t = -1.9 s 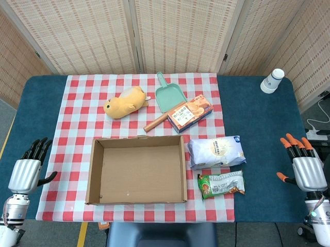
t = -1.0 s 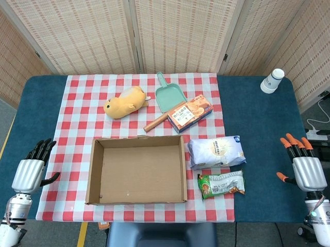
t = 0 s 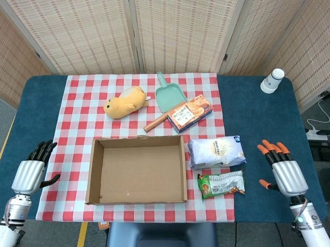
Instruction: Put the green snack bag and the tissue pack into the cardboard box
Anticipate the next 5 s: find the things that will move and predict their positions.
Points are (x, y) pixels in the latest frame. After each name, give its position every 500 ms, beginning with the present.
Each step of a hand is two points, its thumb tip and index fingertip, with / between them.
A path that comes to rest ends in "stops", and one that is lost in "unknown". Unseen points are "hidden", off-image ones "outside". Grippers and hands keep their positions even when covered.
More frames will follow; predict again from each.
green snack bag: (221, 184) (221, 184) (221, 184) (221, 184) (221, 184) (221, 184) (220, 185) (220, 186) (221, 186) (216, 183) (187, 174)
right robot hand: (260, 181)/(258, 146) (239, 193)/(232, 159) (236, 202)/(227, 171) (233, 201)/(225, 173) (231, 200)/(223, 174) (229, 200)/(221, 174) (228, 198)/(223, 179) (229, 196)/(226, 183) (231, 196)/(229, 185) (228, 193)/(224, 181) (202, 181)/(195, 169)

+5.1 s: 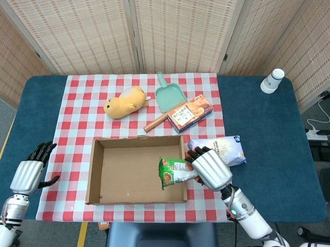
green snack bag: (179, 172) (151, 168) (143, 177) (148, 173) stops
pale blue tissue pack: (217, 152) (217, 152) (217, 152) (217, 152) (217, 152) (217, 152) (217, 152) (217, 152) (216, 152) (217, 152) (214, 142)
right robot hand: (195, 178)/(188, 166) (165, 171)/(157, 158) (149, 173)/(137, 155) (153, 167)/(136, 140) (203, 150)/(187, 118) (242, 158)/(229, 123) (241, 163)/(228, 130) (228, 165)/(214, 133) (222, 164)/(208, 135) (220, 161)/(210, 140) (218, 154)/(208, 131)

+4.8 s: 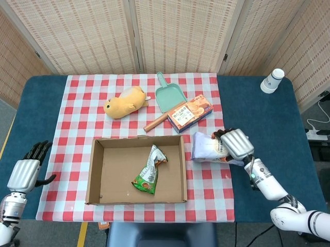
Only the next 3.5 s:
pale blue tissue pack: (220, 149) (207, 133) (156, 144) (141, 159) (138, 163) stops
right robot hand: (223, 159)/(213, 137) (212, 146)/(200, 121) (163, 156)/(147, 132) (146, 170)/(129, 148) (146, 167)/(125, 140) (186, 145)/(170, 111) (245, 150)/(241, 114) (292, 171)/(299, 134)

